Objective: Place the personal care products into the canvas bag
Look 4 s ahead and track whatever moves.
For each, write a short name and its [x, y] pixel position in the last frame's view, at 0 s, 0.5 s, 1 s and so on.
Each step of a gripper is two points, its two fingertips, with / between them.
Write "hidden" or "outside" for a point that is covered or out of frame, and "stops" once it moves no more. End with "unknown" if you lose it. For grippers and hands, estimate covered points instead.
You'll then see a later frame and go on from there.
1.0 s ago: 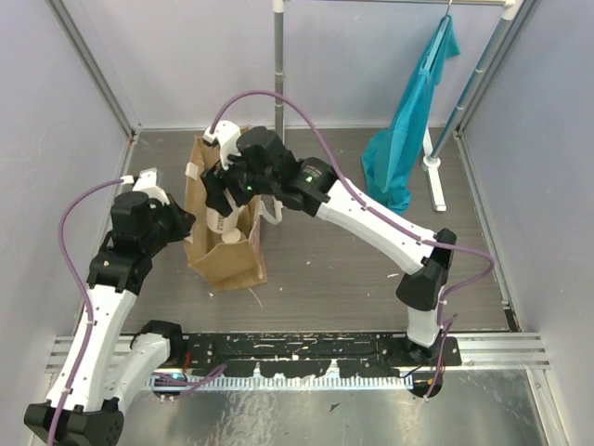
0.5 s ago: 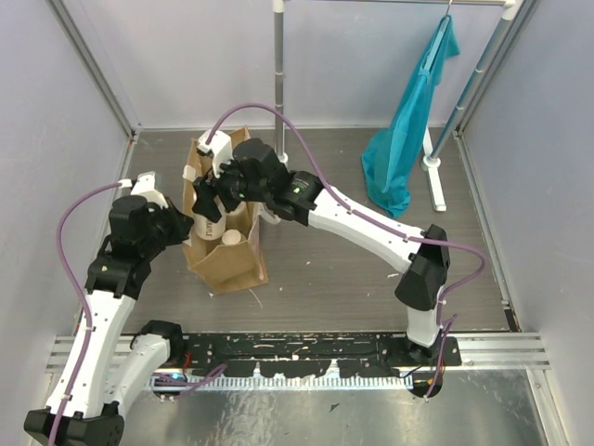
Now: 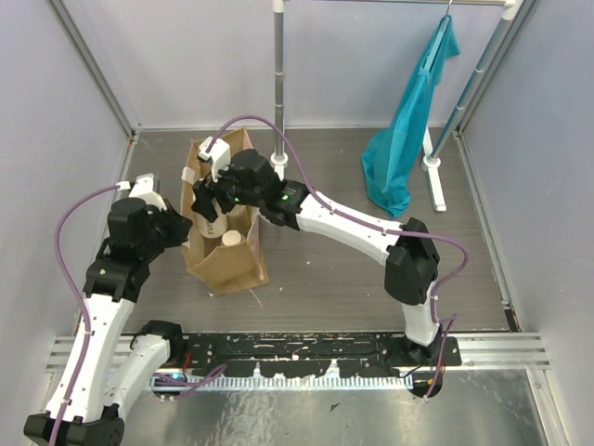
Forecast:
cream bottle with lettering: [212, 216] [215, 217] [216, 228] [218, 236] stops
robot's left gripper: [188, 221]/[188, 221] [186, 224]/[187, 224] [186, 222]/[186, 222] [187, 223]/[187, 222] [187, 222]/[187, 222] [186, 222]/[186, 222] [169, 221]/[201, 214] [147, 217]/[181, 206] [118, 252]/[150, 228]
robot's right gripper: [193, 206]/[211, 186] [200, 205]/[217, 187] [206, 220]/[221, 201] [206, 236]/[219, 214] [208, 230]/[226, 203] [219, 184]/[248, 156] [297, 213]/[329, 194] [317, 237]/[348, 223] [326, 245]/[357, 234]

